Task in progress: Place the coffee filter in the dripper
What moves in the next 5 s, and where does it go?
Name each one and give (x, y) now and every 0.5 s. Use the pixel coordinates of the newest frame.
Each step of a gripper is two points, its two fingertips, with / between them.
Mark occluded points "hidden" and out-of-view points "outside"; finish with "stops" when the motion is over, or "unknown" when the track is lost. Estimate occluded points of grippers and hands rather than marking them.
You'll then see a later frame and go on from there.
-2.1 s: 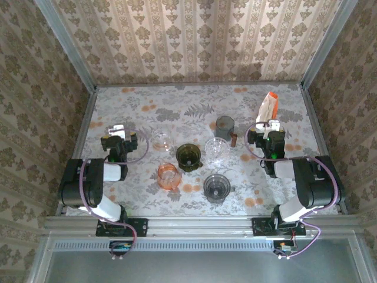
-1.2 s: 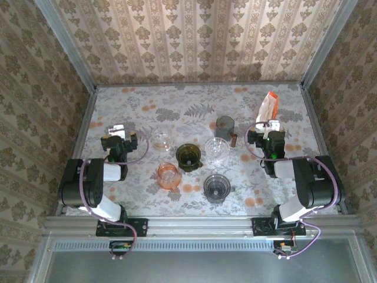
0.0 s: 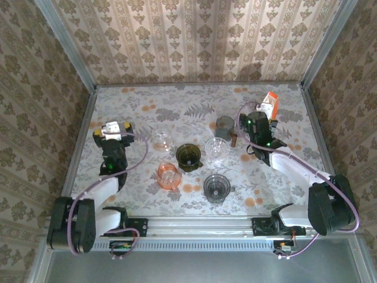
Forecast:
orange glass server: (168, 176) (168, 176) (168, 176) (168, 176) (168, 177) (171, 179) (175, 183) (180, 186) stops
robot's left gripper: (101, 129)/(124, 124) (99, 118)/(121, 111) (106, 120)/(120, 110) (114, 123)/(124, 113) (117, 127)/(128, 116) (123, 128)/(134, 118) (130, 128)/(142, 119) (146, 146)/(156, 140) (156, 173)/(167, 167) (162, 174)/(171, 168) (164, 174)/(173, 168)
robot's right gripper: (245, 115)/(267, 120) (215, 131)/(235, 130) (178, 185)/(193, 172) (169, 193)/(181, 181) (173, 187)/(178, 182) (183, 190)/(186, 187) (193, 200)/(200, 192) (198, 192)/(212, 179) (217, 180)/(235, 174) (216, 191)/(232, 186) (214, 198)/(230, 190)

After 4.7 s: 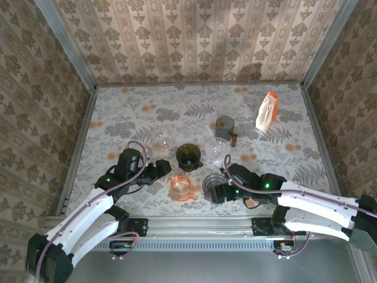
orange glass server: (182, 187) (182, 187) (182, 187) (182, 187) (182, 187) (182, 187) (191, 185) (196, 185) stops
gray transparent dripper: (216, 187) (214, 187) (212, 187) (213, 185) (218, 172) (220, 169) (221, 165) (212, 167) (201, 173) stops
robot's left gripper: (163, 174)/(172, 168) (165, 174)/(174, 167) (168, 174)/(176, 167) (169, 175)/(178, 169) (173, 175)/(182, 170) (157, 186)/(165, 182) (167, 192)/(175, 190) (178, 182)/(186, 180) (151, 161)/(168, 156) (145, 152)/(163, 149) (144, 152)/(162, 149)
robot's right gripper: (213, 194)/(228, 189) (215, 201)/(228, 192) (217, 201)/(225, 195) (222, 196)/(223, 195) (225, 185)/(227, 184) (227, 183)/(228, 182) (228, 177)/(229, 176) (223, 180)/(225, 179) (211, 188)/(213, 186) stops

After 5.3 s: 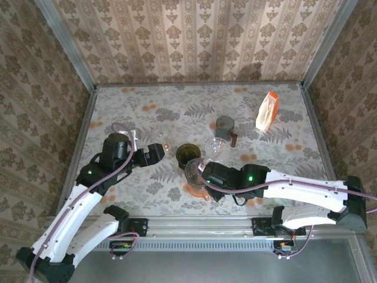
robot's left gripper: (144, 153)/(162, 149) (144, 153)/(162, 150) (143, 153)/(161, 148) (138, 145)/(152, 137) (148, 134)/(152, 125) (146, 135)/(154, 128) (145, 137)/(154, 131) stops
robot's right gripper: (209, 185)/(211, 183) (206, 188)/(214, 181) (205, 185)/(219, 173) (229, 143)/(245, 141) (255, 122)/(262, 124) (264, 105)/(267, 106) (269, 100)/(272, 101) (269, 104)/(272, 105) stops

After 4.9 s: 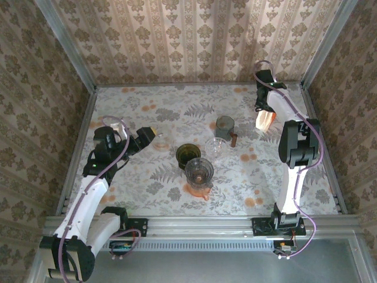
orange coffee filter box: (267, 111) (267, 107) (267, 102) stops
white paper coffee filter: (265, 115) (269, 111) (272, 110) (266, 113) (252, 122) (229, 140) (209, 165) (206, 166) (204, 168) (202, 170) (199, 170)
robot's left gripper: (145, 139)/(155, 132) (145, 139)/(155, 132) (145, 140)/(155, 132) (145, 140)/(155, 133) (147, 141)/(156, 134) (149, 143)/(158, 136) (152, 148)/(162, 141) (155, 148)/(164, 142) (156, 149)/(166, 144) (158, 150)/(167, 145) (166, 154)/(174, 151)
robot's right gripper: (271, 107)/(271, 107) (273, 98)/(274, 98) (272, 104)/(273, 104) (269, 101)/(270, 101) (257, 108)/(258, 108) (230, 139)/(230, 139) (210, 161)/(211, 161) (211, 162)/(211, 161) (202, 167)/(203, 167) (198, 172)/(199, 172) (195, 175)/(198, 174)

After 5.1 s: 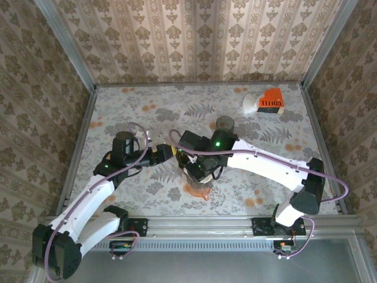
robot's left gripper: (167, 155)/(175, 151) (170, 156)/(179, 154) (174, 162)/(186, 165) (173, 162)/(186, 165) (174, 164)/(187, 167) (175, 164)/(188, 167) (178, 170)/(189, 172) (178, 170)/(188, 172) (180, 168)/(188, 169) stops
robot's right gripper: (194, 175)/(199, 172) (196, 171)/(208, 163) (201, 169)/(217, 160) (198, 171)/(213, 162) (199, 172)/(214, 163) (199, 173)/(214, 165) (199, 173)/(214, 165) (199, 173)/(214, 165) (198, 173)/(213, 165) (198, 173)/(214, 165) (206, 168)/(222, 161)

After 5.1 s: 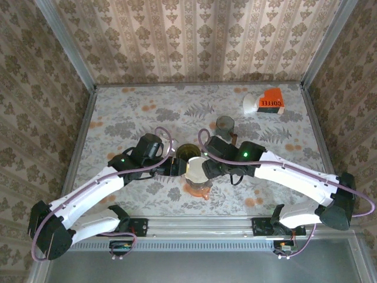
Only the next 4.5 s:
robot's left gripper: (179, 167)/(187, 168) (178, 167)/(187, 168) (176, 166)/(187, 167) (159, 148)/(175, 149) (155, 149)/(171, 149) stops
robot's right gripper: (209, 168)/(224, 161) (211, 169)/(227, 162) (209, 163)/(226, 157) (229, 133)/(247, 133) (251, 101)/(267, 104) (250, 93)/(265, 93) (256, 99)/(269, 98) (259, 104)/(268, 103) (264, 104)/(268, 104) (269, 104)/(270, 103)

